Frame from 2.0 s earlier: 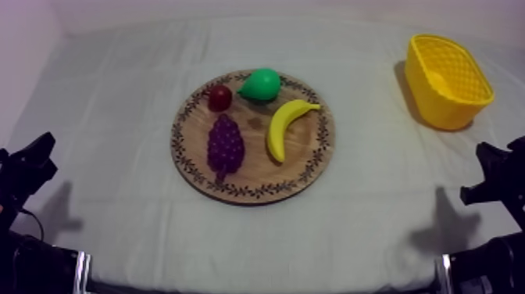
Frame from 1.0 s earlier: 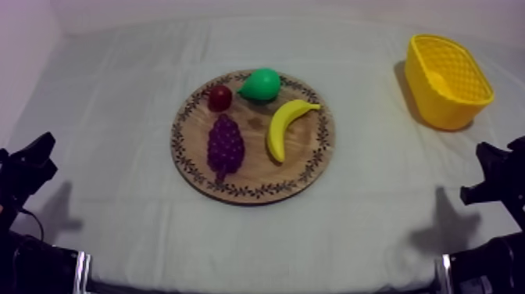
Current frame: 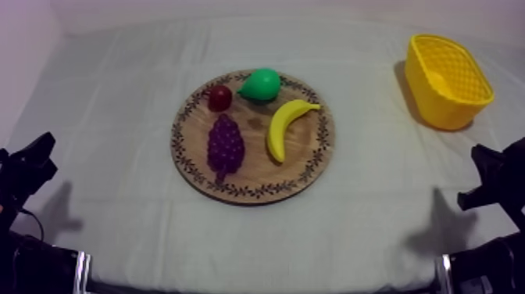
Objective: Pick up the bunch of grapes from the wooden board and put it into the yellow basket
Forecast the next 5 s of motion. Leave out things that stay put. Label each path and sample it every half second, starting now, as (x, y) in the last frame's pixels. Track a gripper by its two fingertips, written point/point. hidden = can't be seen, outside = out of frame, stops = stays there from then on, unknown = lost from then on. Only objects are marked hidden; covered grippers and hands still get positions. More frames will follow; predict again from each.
robot's right gripper: (480, 153)/(480, 153) (480, 145)/(480, 145) (477, 92)/(477, 92) (427, 9)/(427, 9) outside (233, 20)/(233, 20) (214, 67)/(214, 67) (192, 85)/(252, 64) (196, 106)/(265, 81) (197, 133)/(259, 108) (198, 153)/(252, 129)

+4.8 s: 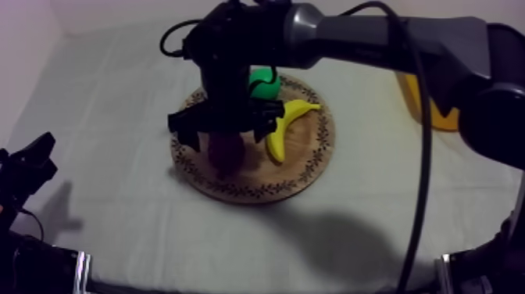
purple bunch of grapes: (226, 147) (226, 147) (231, 136) (263, 93) (373, 6) (457, 9) (475, 39) (459, 71) (450, 86) stops
robot's right gripper: (199, 150)/(255, 125) (199, 151)/(251, 128) (208, 141)/(243, 126) (232, 96)/(272, 77) outside outside (463, 25)/(491, 25) (444, 62)/(469, 61) (434, 69)/(471, 68) (465, 37)/(501, 38) (494, 48)/outside

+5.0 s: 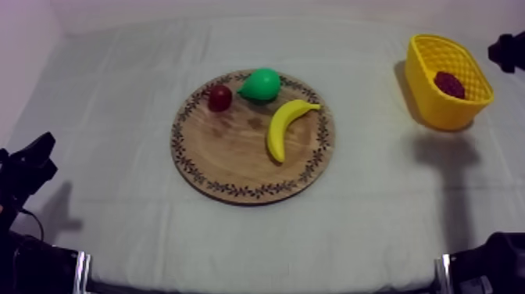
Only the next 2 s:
robot's right gripper: (494, 48)/outside (488, 108)/(515, 105) (486, 148)/(493, 147) (483, 152)/(484, 151) (483, 152)/(484, 151)

